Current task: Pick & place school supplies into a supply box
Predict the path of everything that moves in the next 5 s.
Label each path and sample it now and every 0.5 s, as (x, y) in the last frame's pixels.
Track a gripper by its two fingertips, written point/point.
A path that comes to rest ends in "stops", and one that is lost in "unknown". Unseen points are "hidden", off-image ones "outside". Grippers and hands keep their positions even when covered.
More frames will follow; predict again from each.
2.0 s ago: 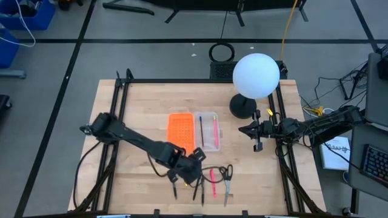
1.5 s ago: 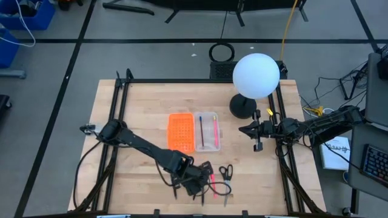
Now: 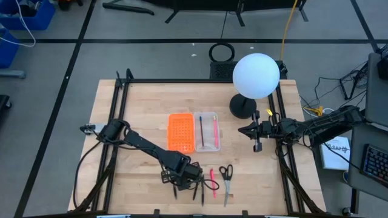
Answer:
robot's left gripper: (187, 176)/(180, 178) (189, 173)/(182, 175) (185, 175)/(183, 176) (184, 177)/(182, 178) (188, 172)/(187, 173) (199, 157)/(199, 157) (203, 162)/(202, 163) (207, 158)/(203, 163) (208, 157)/(205, 162) (202, 159)/(200, 162) (203, 164)/(203, 165)

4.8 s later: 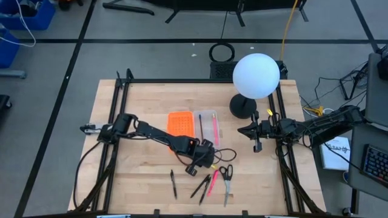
yellow pen: (206, 161) (204, 171) (201, 173) stops
robot's left gripper: (202, 163)/(201, 164) (206, 165)/(206, 166) (202, 165)/(202, 165) (182, 133)/(182, 134) (157, 124)/(157, 124) (156, 126)/(156, 126) (156, 123)/(156, 125) (156, 125)/(156, 125) (156, 125)/(156, 127) stops
robot's right gripper: (238, 129)/(238, 129) (237, 129)/(237, 129) (237, 129)/(237, 129) (237, 130)/(237, 130) (237, 130)/(237, 130) (237, 130)/(237, 130) (221, 131)/(221, 131) (208, 164)/(208, 164) (208, 175)/(206, 170) (209, 175)/(206, 167) (209, 172)/(206, 164)

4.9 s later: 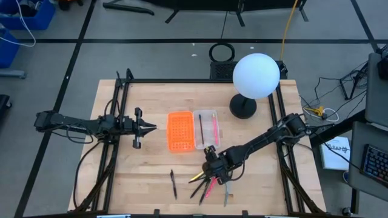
yellow pen: (201, 173) (202, 171) (203, 170) (201, 164) (200, 145) hidden (205, 121) (206, 127) (208, 128) (207, 125) (207, 125)
robot's right gripper: (210, 172)/(206, 164) (211, 173)/(208, 167) (209, 170)/(208, 168) (205, 167)/(205, 165) (206, 141)/(206, 140) (216, 112)/(214, 111) (211, 111)/(209, 111) (209, 121)/(208, 121) (212, 123)/(210, 123) (207, 119)/(203, 118) (204, 114)/(200, 111)

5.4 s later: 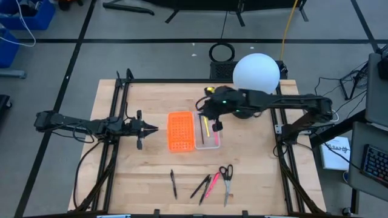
robot's left gripper: (158, 128)/(158, 130) (158, 128)/(158, 130) (158, 123)/(158, 125) (157, 119)/(157, 121) (162, 118)/(162, 119) (200, 145)/(201, 147) (223, 168)/(224, 170) (216, 169)/(215, 171) (219, 169)/(218, 169) (222, 177)/(219, 176) (224, 181)/(216, 177)
robot's right gripper: (198, 112)/(198, 109) (215, 123)/(215, 123) (230, 122)/(230, 122) (237, 126)/(237, 126) (237, 128)/(237, 128) (237, 128)/(237, 128) (237, 129)/(237, 129) (238, 135)/(238, 135) stops

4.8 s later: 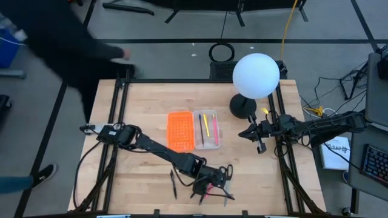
robot's left gripper: (220, 181)/(212, 177) (225, 180)/(219, 177) (220, 180)/(215, 177) (219, 179)/(213, 176) (217, 177)/(211, 175) (218, 164)/(215, 164) (204, 160)/(204, 160) (180, 142)/(180, 142) (170, 130)/(170, 130) stops
robot's right gripper: (238, 135)/(238, 135) (238, 137)/(238, 137) (238, 138)/(238, 138) (238, 138)/(238, 138) (238, 138)/(238, 138) (237, 138)/(237, 138) (230, 152)/(230, 152) (221, 161)/(221, 161) (217, 172)/(217, 172) (221, 187)/(217, 180) (218, 184)/(213, 177)

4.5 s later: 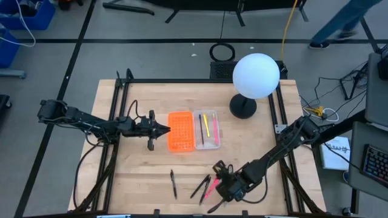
pink pen: (213, 187) (212, 187) (210, 188) (209, 181) (208, 154) (206, 127) (209, 114) (208, 118) (207, 124) stops
robot's right gripper: (221, 187)/(217, 180) (218, 184)/(213, 177) (217, 183)/(216, 181) (218, 182)/(217, 181) (220, 175)/(219, 174) (210, 126)/(209, 125) (211, 108)/(210, 107) (207, 112)/(206, 111) (205, 121)/(204, 120) (207, 120)/(206, 120) (209, 120)/(208, 120)

